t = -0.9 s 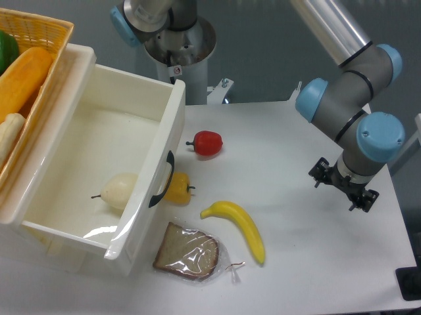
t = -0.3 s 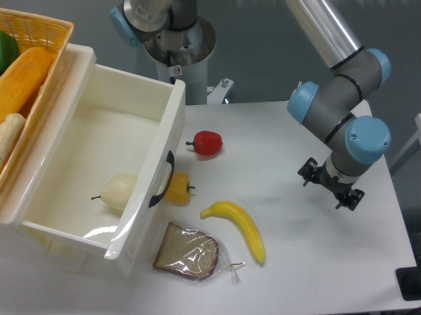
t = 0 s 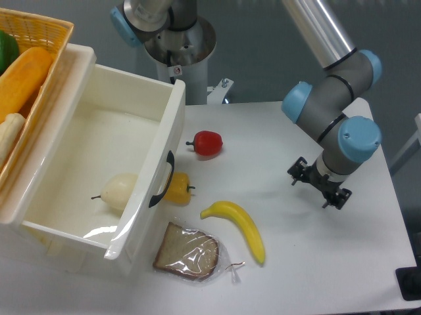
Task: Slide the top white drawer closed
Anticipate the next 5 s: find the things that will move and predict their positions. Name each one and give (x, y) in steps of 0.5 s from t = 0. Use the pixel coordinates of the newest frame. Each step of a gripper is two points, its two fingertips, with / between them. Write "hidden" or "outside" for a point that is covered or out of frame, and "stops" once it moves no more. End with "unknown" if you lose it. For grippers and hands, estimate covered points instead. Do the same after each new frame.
white drawer with black handle: (105, 164) (105, 164) (105, 164) (105, 164) (105, 164) (103, 163) (96, 162) (82, 159) (69, 156) (59, 153) (48, 149)
pale pear: (120, 191) (120, 191) (120, 191) (120, 191) (120, 191) (117, 190) (106, 187) (84, 180) (62, 173) hidden hidden
gripper: (325, 203)/(297, 183) (294, 197)/(266, 179) (257, 208)/(236, 201) (204, 188)/(204, 188) (178, 185)/(178, 185) (174, 180)/(174, 180) (160, 174)/(160, 174) (140, 167)/(140, 167) (116, 164)/(116, 164) (98, 160)/(98, 160) (85, 156)/(85, 156)

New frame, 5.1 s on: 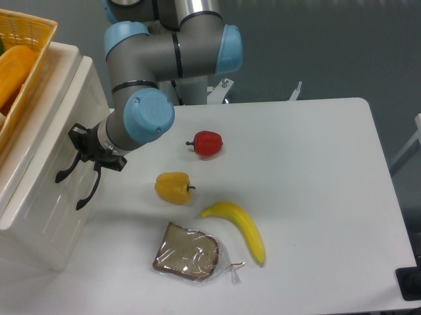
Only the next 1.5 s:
gripper: (84, 156)/(84, 156) (131, 176)/(103, 158) (231, 190)/(193, 176) (306, 192)/(269, 181)

